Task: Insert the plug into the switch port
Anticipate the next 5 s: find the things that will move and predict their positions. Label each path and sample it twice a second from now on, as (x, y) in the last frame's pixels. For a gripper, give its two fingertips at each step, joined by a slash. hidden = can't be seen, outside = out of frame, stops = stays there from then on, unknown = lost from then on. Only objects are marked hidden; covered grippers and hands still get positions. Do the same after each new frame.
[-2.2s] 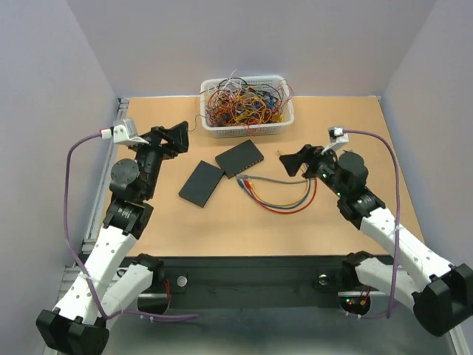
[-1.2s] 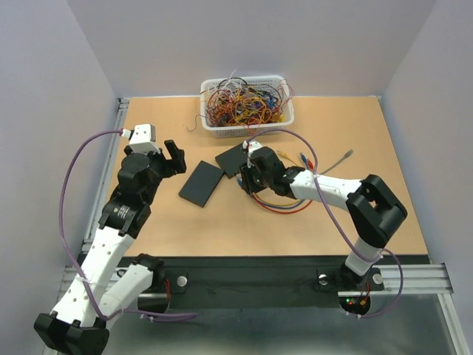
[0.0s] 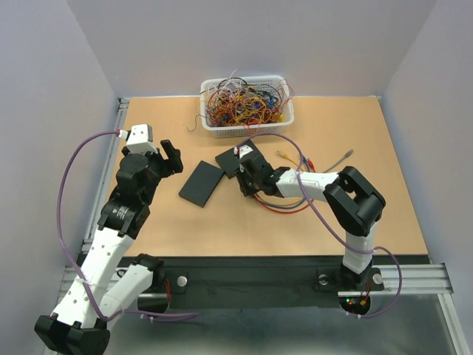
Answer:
blue ethernet cable: (279, 189) (279, 189) (280, 190) (281, 193) (282, 199) (282, 199) (281, 198) (280, 199) (274, 202) (271, 202) (269, 203)
robot's left gripper: (155, 153)/(178, 150) (155, 153)/(178, 150) (155, 153)/(179, 150) (157, 157)/(183, 153) (166, 165)/(190, 162) (172, 166)/(195, 164) (176, 164)/(198, 162) (180, 175)/(199, 174) (183, 177)/(198, 175) (185, 181)/(201, 180) (188, 181)/(203, 180)
robot's right gripper: (242, 189)/(245, 187) (241, 185)/(245, 183) (242, 184)/(243, 183) (243, 199)/(243, 198) (239, 211)/(240, 210) (239, 210)/(240, 209) (234, 201)/(234, 200) (234, 202)/(235, 202) (225, 206)/(226, 205) (219, 201)/(220, 200) (214, 207)/(215, 206)

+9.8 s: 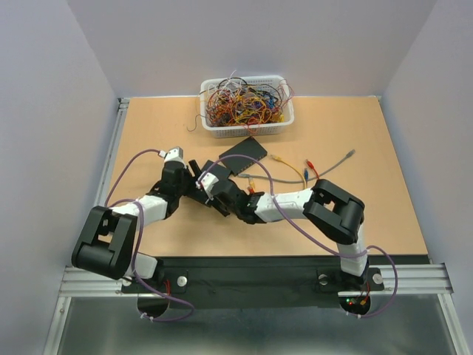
robot's left gripper: (192, 185)/(208, 180) (188, 187)/(204, 181) (192, 195)/(209, 189) (192, 188)/(209, 182) (196, 180)/(213, 175) (196, 178)/(213, 174) (185, 175)/(203, 169) (173, 149)/(196, 145) (164, 155)/(188, 153) stops
robot's right gripper: (214, 203)/(215, 202) (212, 201)/(213, 200) (217, 206)/(225, 197) (219, 192)/(228, 185) (221, 195)/(228, 190) (215, 199)/(219, 196) (224, 188)/(230, 185) (249, 185)/(256, 182) (252, 189)/(257, 187) (251, 191)/(255, 189) (251, 192)/(253, 191)

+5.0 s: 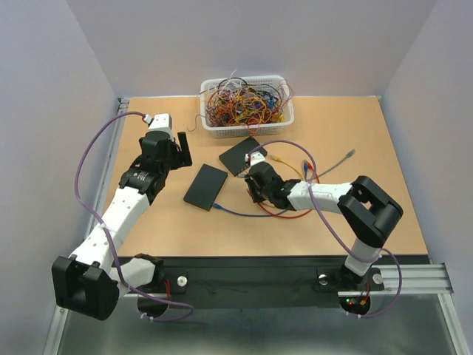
red ethernet cable: (289, 195) (285, 195) (284, 197) (283, 201) (277, 207) (280, 200) (284, 190) (273, 183) (270, 186) (265, 190) (265, 190)
yellow ethernet cable: (280, 187) (280, 187) (280, 187) (277, 187) (273, 186) (273, 186) (273, 186) stops
robot's left gripper: (163, 155)/(187, 152) (164, 155)/(187, 153) (164, 155)/(187, 153) (167, 156)/(190, 154) (174, 157)/(196, 157) (175, 159)/(197, 158) (176, 160)/(198, 160) (176, 163)/(197, 163) (181, 171)/(201, 171) (188, 180)/(208, 180) (189, 180)/(209, 181)
robot's right gripper: (251, 192)/(253, 191) (249, 196)/(252, 195) (250, 199)/(250, 199) (244, 209)/(244, 208) (236, 222)/(236, 222) (240, 207)/(240, 207) (249, 186)/(249, 186) (235, 184)/(236, 183) (230, 194)/(231, 194) (223, 200)/(223, 200) (224, 199)/(224, 198)

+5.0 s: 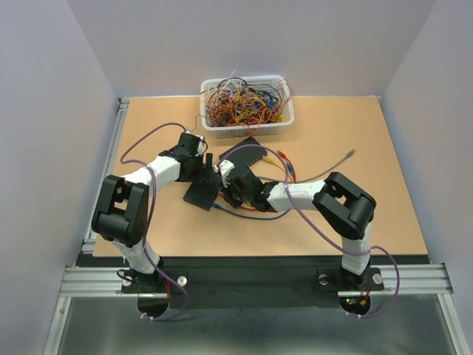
black network switch: (205, 187) (205, 187) (204, 187) (204, 187) (204, 186) (204, 186) (203, 186) (204, 186) (204, 185) (201, 184) (184, 186)
blue ethernet cable: (263, 201) (262, 201) (262, 201) (262, 201) (262, 200) (261, 200) (261, 200) (260, 198) (260, 195) (258, 195) (204, 237)
red ethernet cable: (265, 190) (265, 191) (265, 191) (265, 191) (265, 191) (264, 191) (264, 191) (263, 188) (263, 186) (262, 186) (210, 227)
yellow ethernet cable: (269, 187) (268, 187) (268, 187) (267, 188) (267, 188) (266, 188) (266, 188) (266, 187) (265, 187) (264, 187) (213, 232)
robot's left gripper: (189, 180)/(209, 181) (190, 180)/(209, 181) (193, 180)/(212, 181) (195, 181)/(214, 182) (195, 180)/(214, 181) (195, 180)/(214, 181) (195, 180)/(214, 181) (196, 178)/(215, 179) (195, 181)/(213, 178) (193, 179)/(212, 176) (198, 169)/(216, 165)
robot's right gripper: (224, 199)/(224, 198) (221, 200)/(222, 200) (221, 200)/(221, 199) (221, 199)/(221, 199) (221, 199)/(221, 199) (220, 199)/(220, 198) (218, 198)/(218, 197) (218, 195)/(218, 195) (220, 192)/(220, 192) (217, 194)/(217, 194) (168, 195)/(178, 186)

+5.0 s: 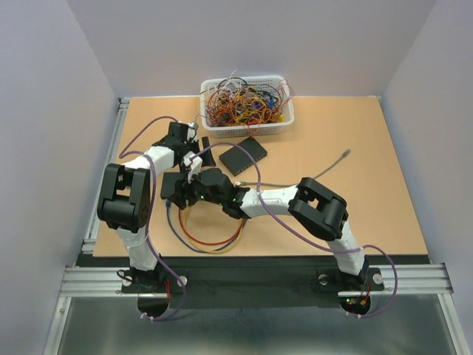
black network switch: (184, 186) (183, 186) (183, 186) (183, 186) (183, 186) (176, 186) (165, 186) (156, 185) stops
blue ethernet cable: (204, 237) (203, 238) (203, 238) (203, 238) (204, 240) (198, 240) (188, 238) (178, 235) stops
red ethernet cable: (210, 227) (209, 230) (208, 231) (208, 231) (209, 231) (203, 230) (194, 228) (184, 226) stops
yellow ethernet cable: (213, 232) (210, 235) (209, 237) (209, 236) (233, 221) (255, 210) (276, 202) (293, 196) (292, 199) (291, 201) (290, 203)
robot's left gripper: (198, 169)/(216, 165) (188, 165)/(206, 161) (189, 173)/(210, 172) (201, 180)/(222, 178) (216, 182)/(236, 179) (221, 202)/(240, 201) (205, 192)/(224, 188) (174, 183)/(195, 178) (162, 178)/(183, 174) (194, 158)/(215, 155) (184, 154)/(207, 154)
robot's right gripper: (168, 195)/(178, 186) (192, 195)/(206, 183) (217, 203)/(231, 194) (230, 203)/(230, 203) (253, 188)/(254, 188) (291, 159)/(292, 159) (324, 159)/(326, 159) (347, 157)/(348, 158) (343, 161)/(344, 162) (316, 167)/(333, 172) (256, 171)/(272, 166)

